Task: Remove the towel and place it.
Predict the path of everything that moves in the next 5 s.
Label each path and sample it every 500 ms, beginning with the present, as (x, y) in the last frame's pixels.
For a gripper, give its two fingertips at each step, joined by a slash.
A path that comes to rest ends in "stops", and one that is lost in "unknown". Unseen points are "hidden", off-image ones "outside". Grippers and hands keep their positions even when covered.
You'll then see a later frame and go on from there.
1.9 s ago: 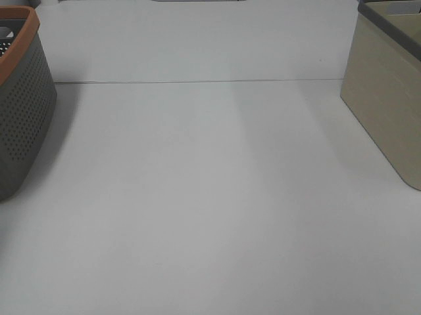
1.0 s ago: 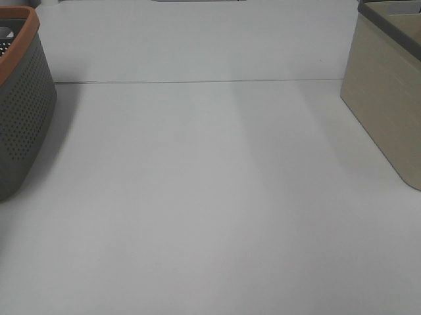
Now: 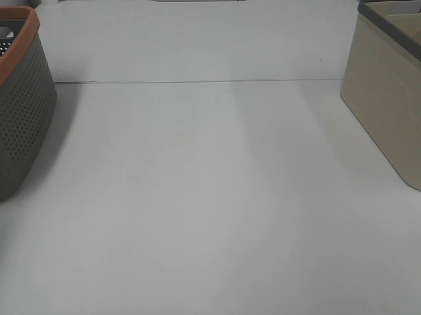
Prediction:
dark gray towel: hidden hidden (6, 28) (26, 13) (112, 29) (143, 53) (149, 73) stops
right gripper: outside outside outside outside outside outside outside (370, 94)/(399, 69) (272, 101)/(298, 74) (195, 108)/(221, 78) (110, 112)/(133, 90)

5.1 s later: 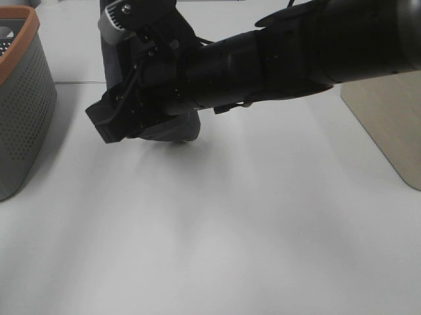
dark gray towel: (147, 72) (145, 70) (138, 70) (131, 73) (136, 61) (177, 59) (208, 62) (209, 78) (209, 94) (205, 118) (209, 141)
left gripper: outside outside outside outside outside outside outside outside (120, 84)/(118, 78) (109, 138)/(108, 131) (96, 181)/(88, 171)
right gripper: (87, 113)/(109, 94) (94, 117)/(105, 103) (96, 126)/(111, 115) (135, 127)/(142, 121) (212, 81)/(212, 75) outside outside outside (294, 105)/(296, 97) (295, 141)/(296, 135) (305, 180)/(308, 170)

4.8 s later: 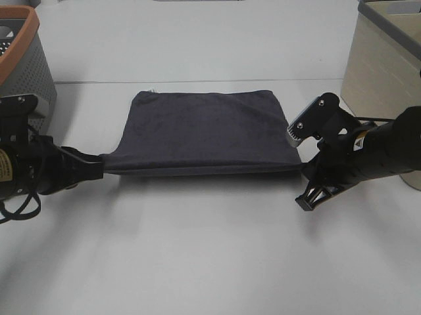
dark gray towel: (205, 135) (216, 149) stops
left gripper: (103, 170)/(102, 163) (84, 197)/(67, 183) (93, 166)/(73, 150) (96, 55)/(78, 39) outside outside outside outside outside outside outside
right gripper: (302, 171)/(303, 166) (311, 193)/(315, 177) (322, 175)/(316, 158) (333, 76)/(324, 61) outside outside outside outside outside outside outside

